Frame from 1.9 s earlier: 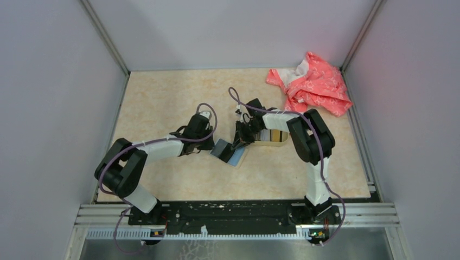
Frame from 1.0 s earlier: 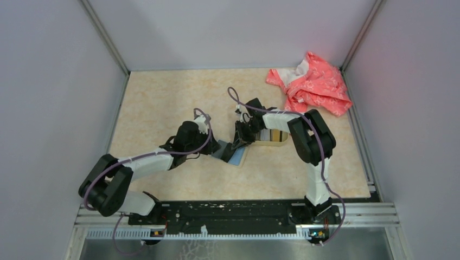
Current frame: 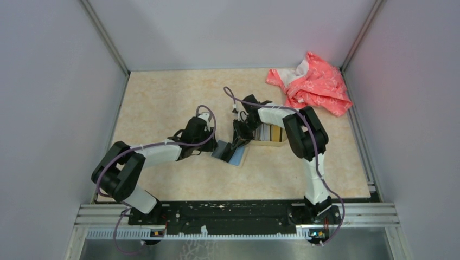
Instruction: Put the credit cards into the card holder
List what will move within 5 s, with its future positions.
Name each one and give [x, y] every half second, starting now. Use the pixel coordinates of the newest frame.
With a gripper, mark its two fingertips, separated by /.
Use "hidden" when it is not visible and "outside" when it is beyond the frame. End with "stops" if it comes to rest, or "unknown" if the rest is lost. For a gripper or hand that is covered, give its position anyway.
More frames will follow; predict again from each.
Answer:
robot's left gripper: [212, 145]/[218, 145] [213, 145]/[217, 145] [213, 145]/[217, 145] [213, 145]/[218, 145] [232, 154]/[235, 155] [236, 155]/[239, 155] [232, 151]/[236, 151] [232, 150]/[236, 151] [230, 151]/[232, 151] [226, 150]/[229, 150] [223, 144]/[229, 146]
robot's right gripper: [233, 149]/[234, 149] [232, 149]/[234, 150] [231, 149]/[233, 150] [230, 149]/[232, 149] [230, 149]/[232, 149] [230, 149]/[232, 149] [229, 149]/[232, 149] [230, 147]/[232, 148] [232, 145]/[235, 145] [237, 136]/[239, 135] [240, 142]/[241, 135]

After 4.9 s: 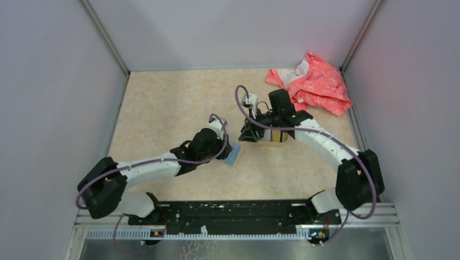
robot's left gripper: [225, 145]/[231, 147] [204, 145]/[207, 145] [205, 146]/[208, 146] [207, 146]/[210, 146] [208, 148]/[210, 148] [208, 152]/[210, 152] [209, 153]/[210, 153] [208, 157]/[210, 157] [207, 156]/[210, 157] [203, 154]/[208, 154] [209, 156]/[212, 156]
robot's right gripper: [239, 138]/[241, 132] [232, 158]/[231, 157] [229, 155]/[229, 155] [226, 150]/[226, 149] [221, 144]/[221, 144] [226, 152]/[226, 152] [223, 152]/[223, 151] [227, 148]/[226, 146] [224, 150]/[225, 148] [223, 151]/[225, 146] [220, 151]/[222, 148]

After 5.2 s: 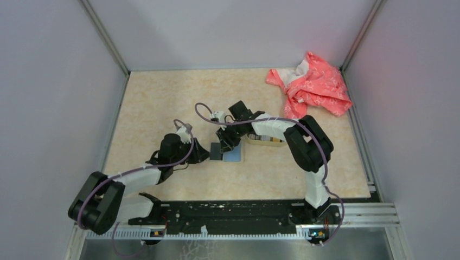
robot's left gripper: [207, 154]/[211, 154] [196, 152]/[209, 154] [215, 152]/[222, 155] [244, 130]/[250, 130] [251, 130]/[257, 131] [253, 129]/[258, 130] [254, 126]/[260, 126] [251, 128]/[259, 128] [249, 127]/[259, 127] [250, 128]/[261, 128] [253, 131]/[262, 131]
robot's right gripper: [221, 151]/[223, 147] [241, 119]/[251, 105] [258, 126]/[267, 120] [268, 126]/[271, 123] [269, 130]/[271, 129] stops

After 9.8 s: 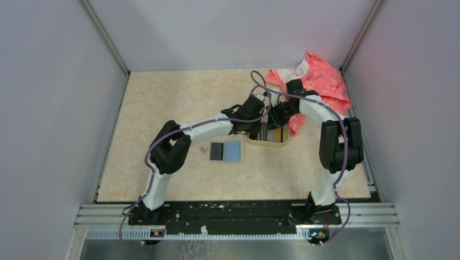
grey credit card with black stripe: hidden hidden hidden [250, 131] [249, 132] [248, 132] [246, 132] [238, 134] [230, 137] stops
robot's left gripper: [254, 128]/[257, 128] [250, 127]/[251, 127] [248, 129]/[251, 130] [251, 130]/[254, 131] [251, 130]/[251, 130] [251, 130]/[252, 131] [248, 130]/[248, 130] [242, 128]/[242, 128] [233, 144]/[233, 144] [232, 145]/[232, 145] [234, 141]/[234, 141]
robot's right gripper: [268, 129]/[270, 128] [268, 129]/[270, 128] [268, 129]/[270, 128] [268, 129]/[270, 128] [268, 129]/[270, 128] [267, 129]/[269, 128] [266, 130]/[268, 128] [263, 128]/[265, 126] [254, 147]/[255, 126] [238, 155]/[236, 135] [231, 149]/[231, 137]

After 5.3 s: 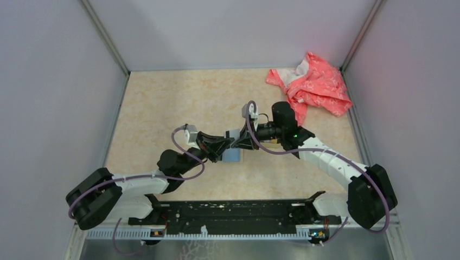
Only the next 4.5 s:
grey credit card with black stripe: [233, 139] [232, 143] [231, 148] [230, 140] [229, 136] [229, 140] [230, 145] [231, 145] [231, 143] [231, 141]
robot's left gripper: [234, 138]/[234, 138] [233, 137]/[235, 141] [235, 140]/[235, 140] [229, 131]/[229, 131] [229, 130]/[229, 130] [228, 131]/[231, 134] [229, 139]/[232, 145] [230, 139]/[230, 139] [231, 136]/[231, 136] [226, 137]/[229, 143]
robot's right gripper: [231, 145]/[231, 143] [232, 153]/[232, 152] [232, 155]/[230, 144] [225, 153]/[228, 138] [225, 146]/[227, 137] [229, 145]/[229, 145] [229, 154]/[229, 154] [229, 152]/[228, 139] [225, 148]/[225, 147] [228, 149]/[228, 149]

